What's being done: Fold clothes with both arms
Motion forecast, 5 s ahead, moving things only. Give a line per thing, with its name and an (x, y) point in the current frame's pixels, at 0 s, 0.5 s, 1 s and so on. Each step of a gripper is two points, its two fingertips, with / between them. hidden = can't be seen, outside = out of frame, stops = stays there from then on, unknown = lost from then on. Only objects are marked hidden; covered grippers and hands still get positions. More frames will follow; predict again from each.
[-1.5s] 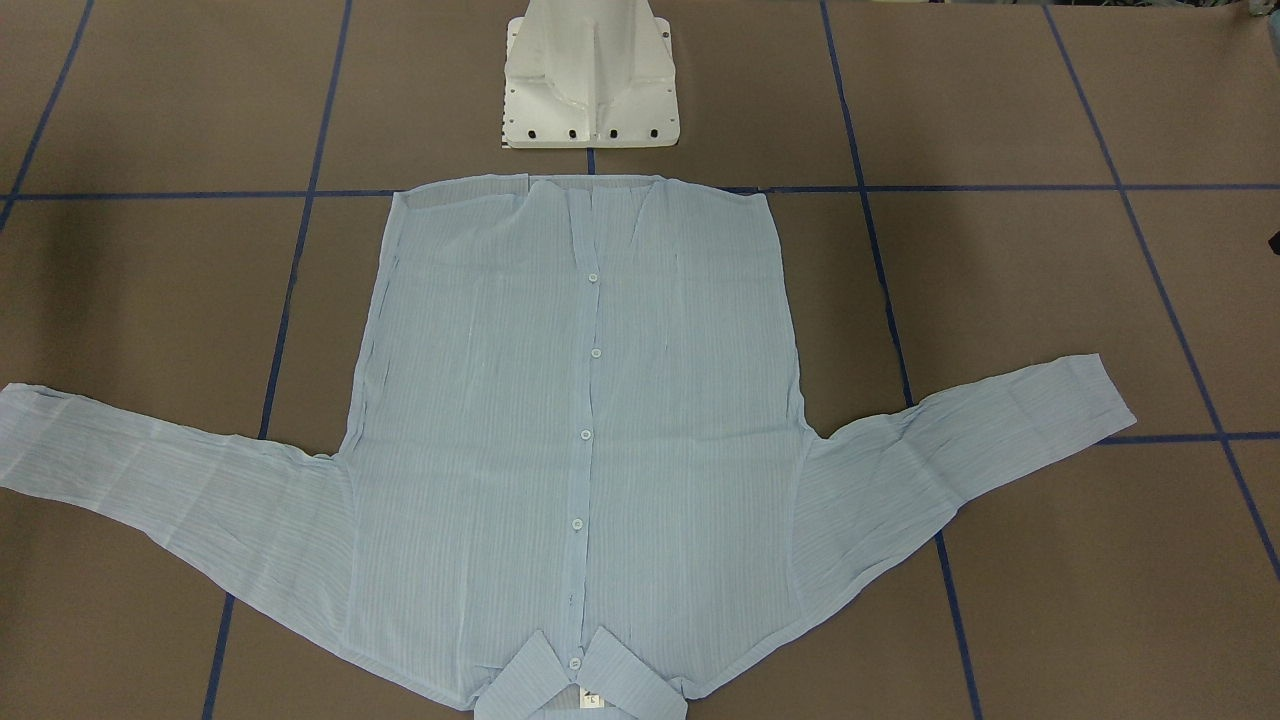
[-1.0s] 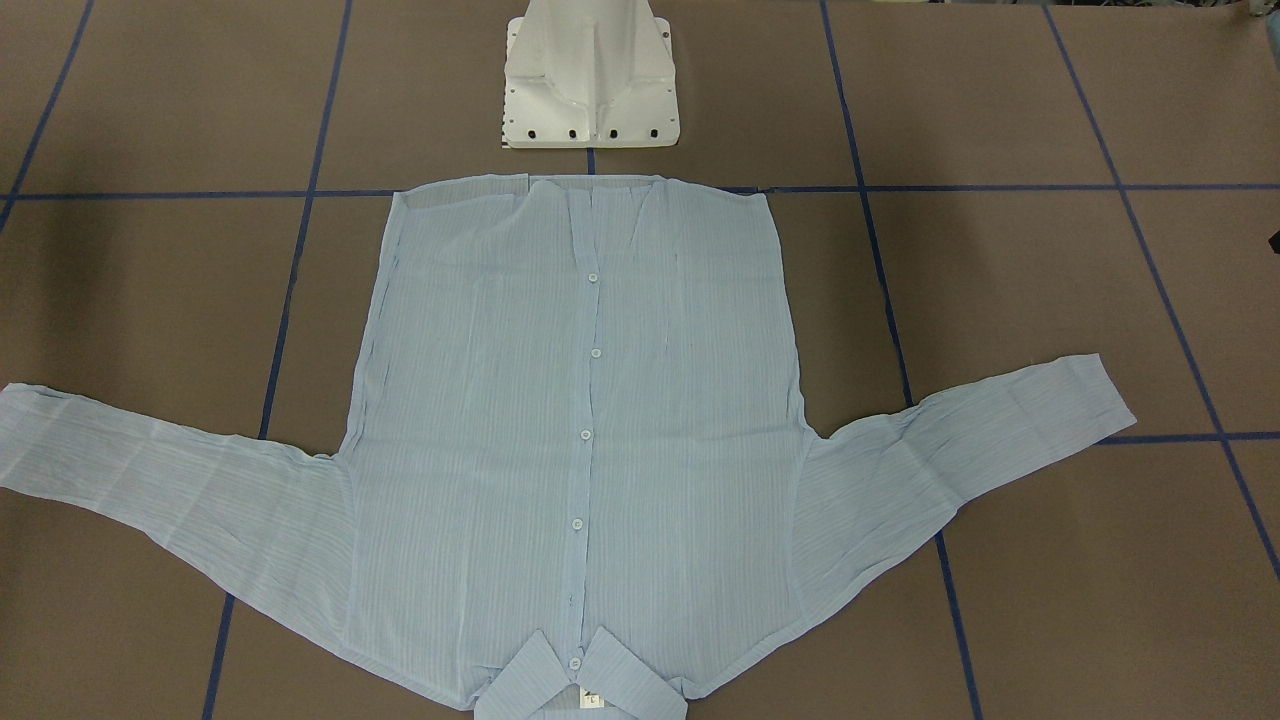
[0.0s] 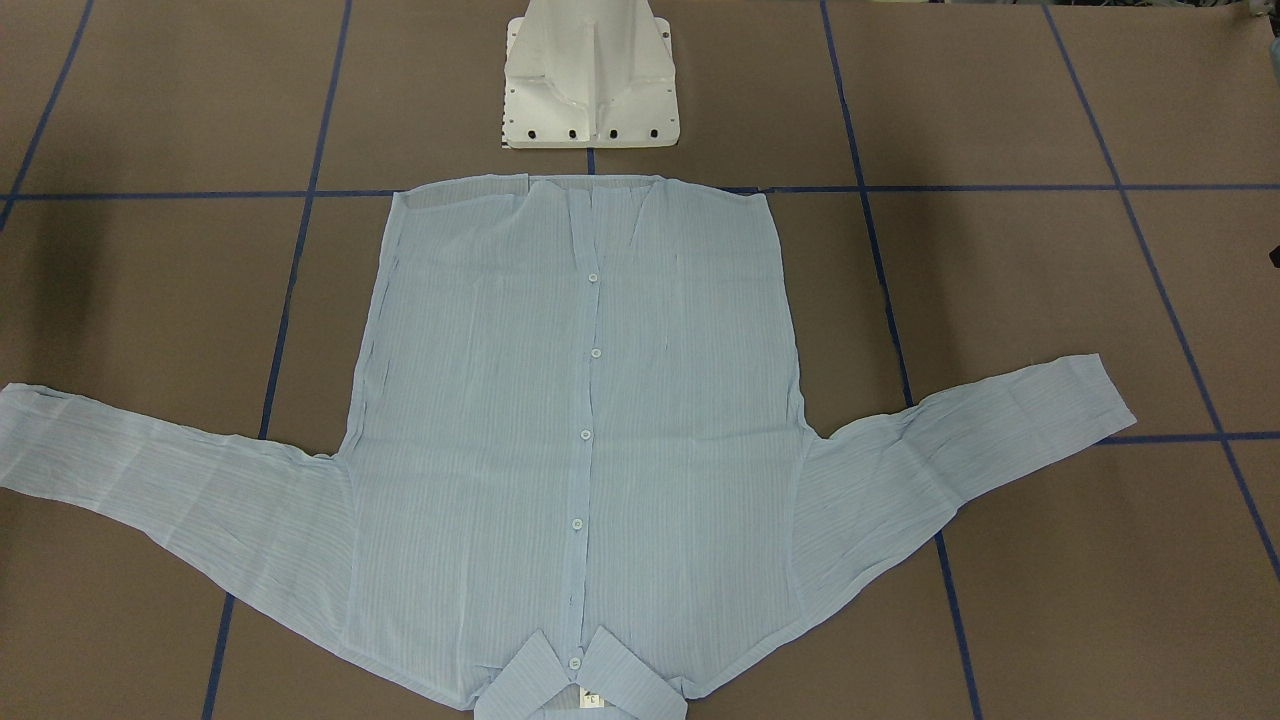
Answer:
light blue button-up shirt: (572, 452) (572, 452) (572, 452) (571, 452) (569, 452) (573, 452) (589, 452) (605, 452) (618, 450) (631, 448) (635, 448)
robot's right gripper: outside outside (3, 438)/outside outside outside outside (166, 439)/(166, 439) (396, 407)/(396, 407) (571, 440)/(571, 440) (678, 444)/(678, 444) (712, 448)/(710, 448)

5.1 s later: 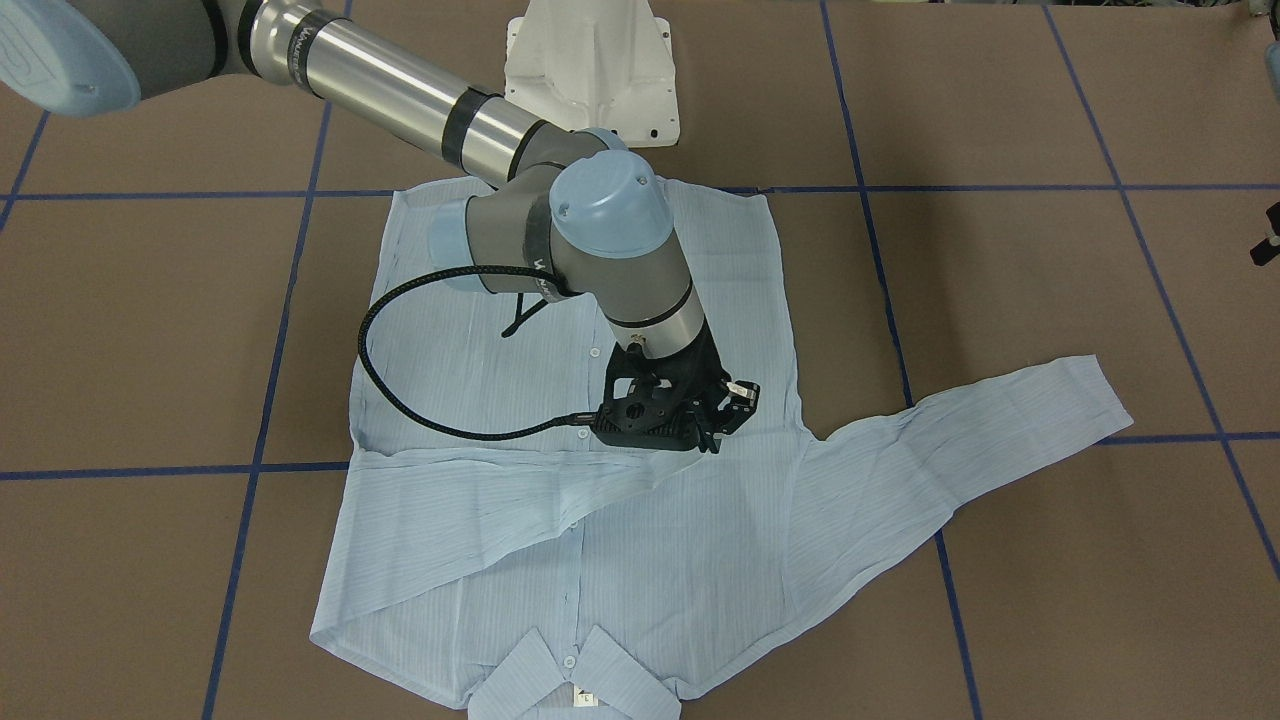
light blue button-up shirt: (636, 448) (636, 448) (636, 448) (636, 448) (636, 448) (636, 448) (636, 448) (634, 448) (628, 448) (623, 448) (601, 446)
robot's left gripper: outside/(1252, 261) (1271, 302)/(1200, 277) (1240, 361)/(1173, 345) (1196, 400)/(1140, 390) (1167, 409)/(1118, 398) (1147, 418)/(1098, 408) (1133, 416)/(1091, 408) (1120, 415)/(1098, 411) (1094, 413)/(1094, 413) (941, 396)/(941, 396) (657, 386)/(657, 386)
robot's right gripper: (716, 449)/(713, 449) (778, 443)/(727, 439) (712, 415)/(647, 407) (582, 383)/(524, 375) (528, 372)/(470, 363) (519, 368)/(460, 358) (519, 367)/(457, 357) (519, 368)/(457, 357) (512, 367)/(450, 356) (420, 366)/(357, 358) (311, 378)/(243, 373)

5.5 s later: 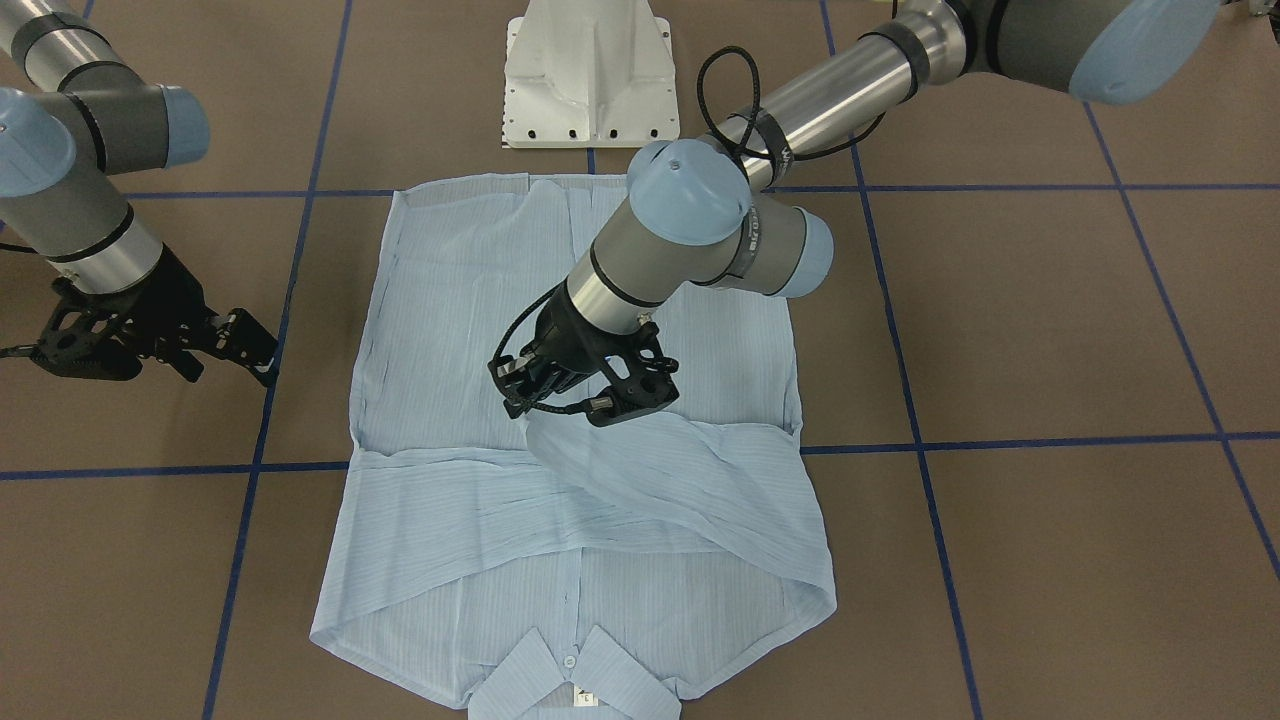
robot's left gripper: (513, 412)/(513, 412) (470, 426)/(469, 426) (460, 422)/(431, 428) (531, 362)/(467, 368) (626, 305)/(573, 301) (632, 295)/(580, 288) (640, 297)/(588, 291) (644, 297)/(592, 291) (645, 295)/(593, 289) (647, 296)/(595, 290) (656, 296)/(605, 293)
robot's right gripper: (271, 382)/(202, 378) (267, 383)/(197, 378) (252, 362)/(183, 357) (310, 289)/(249, 280) (411, 230)/(363, 213) (431, 198)/(391, 174) (423, 194)/(384, 170) (420, 206)/(380, 181) (426, 217)/(390, 195) (420, 219)/(393, 202) (407, 210)/(407, 210)

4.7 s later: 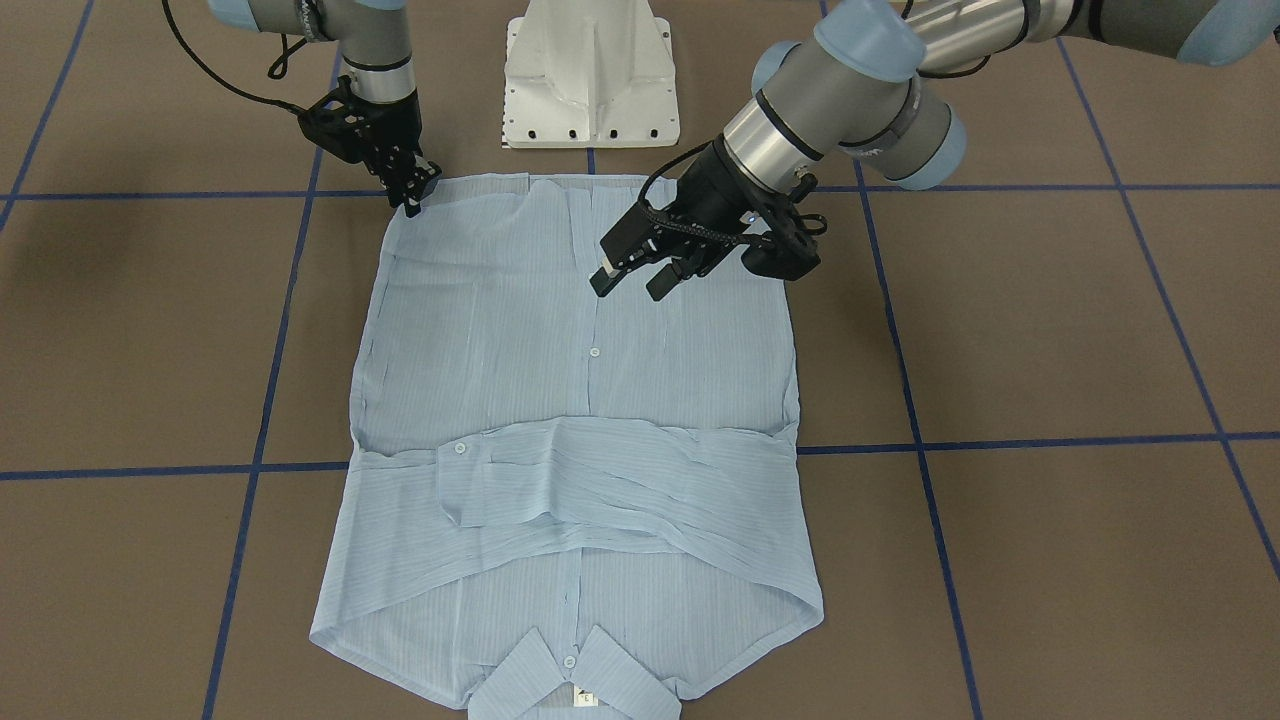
light blue button-up shirt: (574, 444) (574, 444) (574, 444) (574, 444) (574, 444) (575, 438) (577, 417) (580, 397) (582, 382) (582, 388) (583, 426)
robot's left gripper: (648, 297)/(597, 291) (671, 279)/(622, 281) (731, 206)/(687, 215) (769, 199)/(728, 210) (769, 202)/(735, 212) (766, 205)/(752, 210) (753, 182)/(753, 182) (738, 106)/(738, 106) (736, 86)/(736, 86) (766, 133)/(766, 133) (799, 200)/(799, 200)
robot's right gripper: (415, 218)/(398, 208) (407, 204)/(407, 204) (402, 192)/(402, 192) (401, 191)/(401, 191) (400, 192)/(400, 192) (400, 193)/(400, 193) (401, 189)/(401, 189) (399, 145)/(399, 145) (394, 142)/(394, 142) (376, 173)/(376, 173) (336, 216)/(336, 216)

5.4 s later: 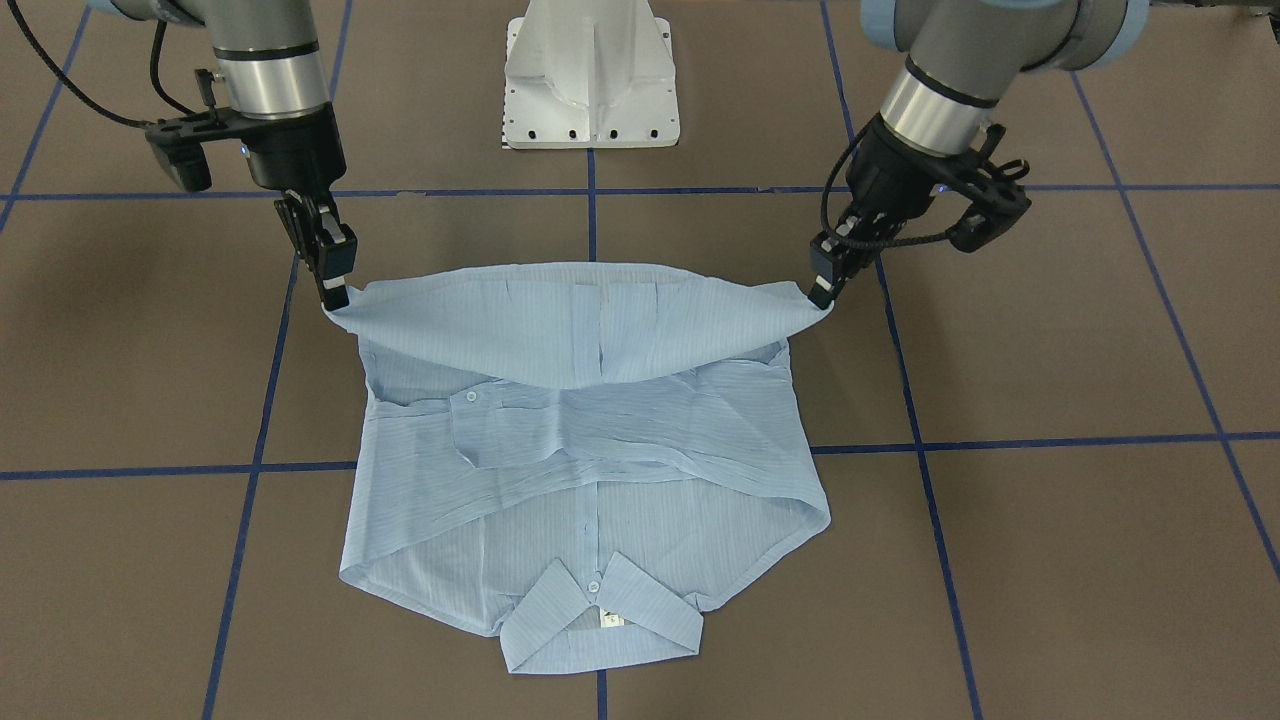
light blue button-up shirt: (584, 454) (584, 465) (584, 475) (584, 486) (584, 486) (584, 486) (584, 486) (584, 486) (584, 486) (552, 414) (521, 342)
robot's left gripper: (818, 305)/(818, 305) (829, 440)/(829, 440) (829, 517)/(829, 517) (832, 536)/(831, 536) (834, 534)/(829, 538) (846, 518)/(837, 525) (853, 513)/(845, 519) (859, 510)/(850, 516) (861, 509)/(852, 516) (854, 498)/(845, 504) (828, 455)/(819, 460)
robot's right gripper: (336, 308)/(336, 308) (330, 420)/(330, 420) (328, 518)/(328, 518) (330, 544)/(330, 544) (354, 573)/(336, 554) (366, 485)/(342, 461) (362, 400)/(338, 376) (369, 386)/(344, 362) (366, 376)/(361, 371) (377, 318)/(377, 318) (407, 163)/(406, 162)

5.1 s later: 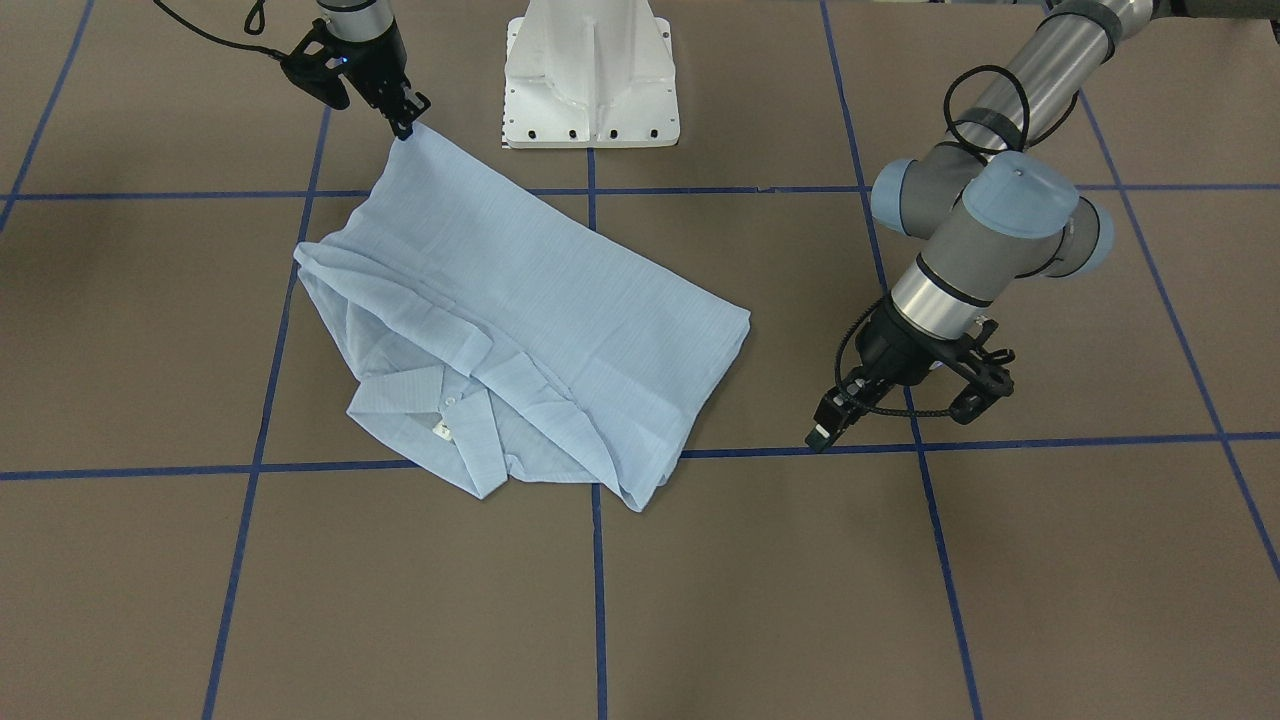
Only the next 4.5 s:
light blue button-up shirt: (514, 326) (508, 307) (503, 289) (501, 280) (504, 281) (508, 284) (560, 343) (613, 402) (622, 412) (622, 412)
robot's left gripper: (820, 442)/(811, 447) (771, 352)/(762, 356) (741, 278)/(728, 284) (710, 263)/(695, 272) (699, 276)/(685, 283) (705, 296)/(705, 296) (751, 416)/(751, 416) (763, 561)/(762, 561) (815, 492)/(797, 498) (887, 413)/(870, 414)
robot's right gripper: (405, 136)/(405, 136) (416, 84)/(397, 71) (434, 152)/(393, 118) (415, 199)/(371, 169) (412, 216)/(368, 185) (417, 221)/(372, 190) (418, 224)/(374, 193) (434, 232)/(389, 202) (510, 241)/(460, 218) (556, 212)/(487, 210)

